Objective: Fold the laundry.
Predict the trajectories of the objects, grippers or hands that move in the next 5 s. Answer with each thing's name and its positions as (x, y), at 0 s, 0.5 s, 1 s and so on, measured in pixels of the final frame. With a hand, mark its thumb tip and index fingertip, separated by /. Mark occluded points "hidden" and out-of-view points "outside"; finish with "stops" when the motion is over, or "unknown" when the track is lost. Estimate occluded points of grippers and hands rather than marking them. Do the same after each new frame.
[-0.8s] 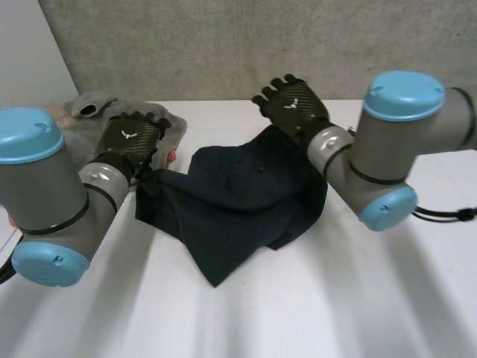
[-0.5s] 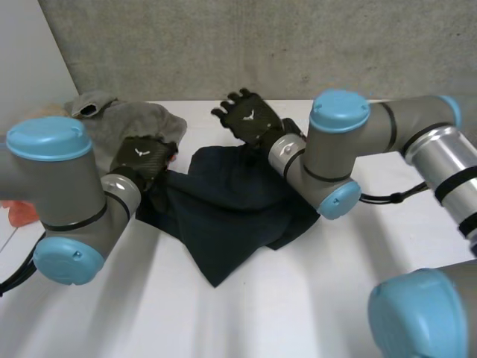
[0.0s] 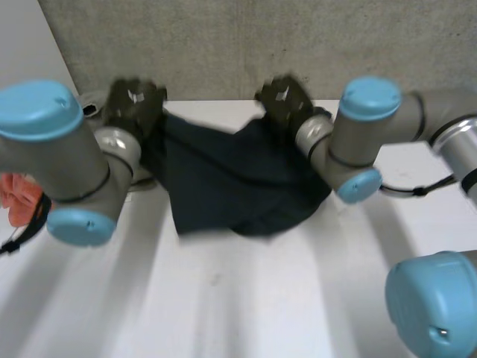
dark navy shorts: (235, 175) (245, 190) (248, 201) (249, 197) (256, 173) (249, 114) (245, 128) (253, 187) (255, 191) (254, 195) (248, 187)
left robot hand: (155, 138)/(163, 113) (164, 186)/(175, 152) (165, 226)/(177, 189) (158, 224)/(168, 193) (158, 160)/(166, 133) (157, 89)/(168, 63) (180, 207)/(192, 178) (177, 212)/(189, 181) (170, 214)/(182, 183) (164, 208)/(175, 178) (167, 183)/(179, 152)
right robot hand: (275, 136)/(261, 110) (323, 203)/(301, 168) (336, 234)/(302, 195) (323, 208)/(281, 177) (339, 172)/(309, 147) (338, 136)/(324, 110) (353, 243)/(332, 209) (337, 232)/(309, 199) (342, 226)/(312, 199) (359, 224)/(335, 204) (352, 209)/(330, 181)

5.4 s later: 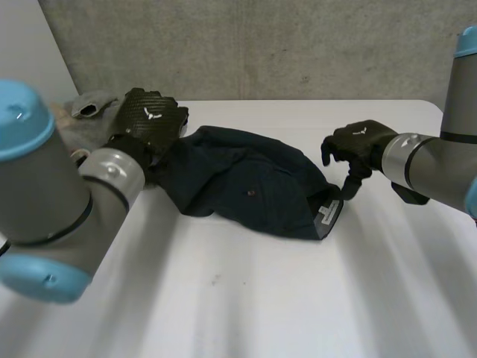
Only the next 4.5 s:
dark navy shorts: (243, 181) (224, 189) (238, 206) (248, 66) (249, 115) (251, 183) (253, 187) (255, 193) (258, 209) (260, 218)
left robot hand: (168, 163)/(183, 132) (151, 158)/(165, 125) (150, 210)/(164, 181) outside outside (164, 221)/(179, 192) (162, 222)/(177, 193) (162, 221)/(177, 194) (166, 227)/(181, 200) (168, 230)/(183, 203)
right robot hand: (346, 196)/(326, 162) (273, 186)/(254, 161) (337, 210)/(316, 191) outside outside (346, 217)/(323, 193) (335, 211)/(310, 189) (338, 224)/(315, 200) (355, 230)/(334, 209) (365, 233)/(345, 214)

